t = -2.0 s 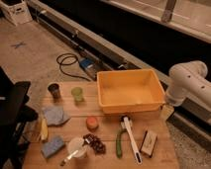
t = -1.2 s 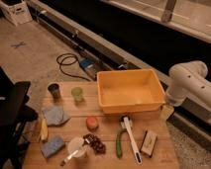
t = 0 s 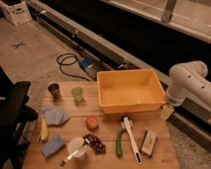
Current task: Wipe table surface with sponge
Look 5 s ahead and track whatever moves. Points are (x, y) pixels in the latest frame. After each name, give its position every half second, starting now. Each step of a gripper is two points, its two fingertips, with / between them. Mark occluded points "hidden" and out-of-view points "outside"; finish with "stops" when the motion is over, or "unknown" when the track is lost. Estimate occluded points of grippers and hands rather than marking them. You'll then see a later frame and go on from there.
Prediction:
robot's right gripper: (162, 120)/(168, 103) (157, 113)/(163, 96) (138, 108)/(143, 89) (119, 115)/(120, 93) (119, 115)/(120, 93) (111, 110)/(112, 88) (93, 106)/(92, 86) (77, 111)/(72, 92) (77, 111)/(72, 92) (68, 118)/(62, 101) (61, 129)/(54, 113)

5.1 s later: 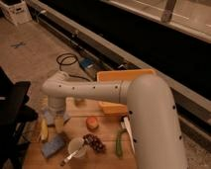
blue sponge: (53, 147) (53, 147) (53, 147) (53, 147) (53, 147) (53, 147) (53, 148) (57, 146) (63, 141) (63, 136) (63, 135)
robot's right gripper: (60, 132)/(53, 115) (59, 135)/(52, 118) (57, 137)/(48, 121) (58, 144)/(50, 126) (59, 149)/(51, 132) (59, 153)/(51, 135) (57, 151)/(52, 142) (56, 145)/(55, 144) (64, 140)/(64, 138) (65, 134)/(65, 133) (59, 137)/(59, 136)

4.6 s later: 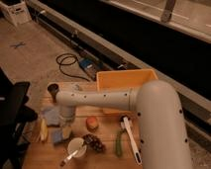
blue sponge: (62, 135) (63, 135) (65, 135) (66, 135) (58, 133) (52, 140) (55, 142) (64, 137) (60, 133) (58, 138) (57, 146)
yellow banana: (44, 130) (44, 130) (44, 130) (44, 130) (42, 130) (40, 131) stops
robot's right gripper: (64, 134)/(64, 132) (58, 140)/(57, 138) (62, 145)/(62, 143) (67, 134)/(67, 133) (61, 130)/(60, 129) (53, 136)/(52, 135) (57, 147)/(56, 146) (67, 137)/(66, 136) (64, 130)/(64, 129) (51, 136)/(51, 135) (56, 144)/(56, 143)

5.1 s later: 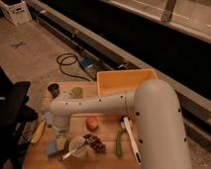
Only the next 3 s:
blue sponge: (56, 147) (61, 136) (62, 136) (62, 138) (62, 141) (61, 134) (54, 139)
robot's right gripper: (58, 144)/(58, 143) (65, 135)/(65, 134) (56, 131)/(55, 130) (54, 141)/(54, 140) (65, 139)/(64, 137) (63, 129)/(63, 128) (56, 135)/(55, 134)

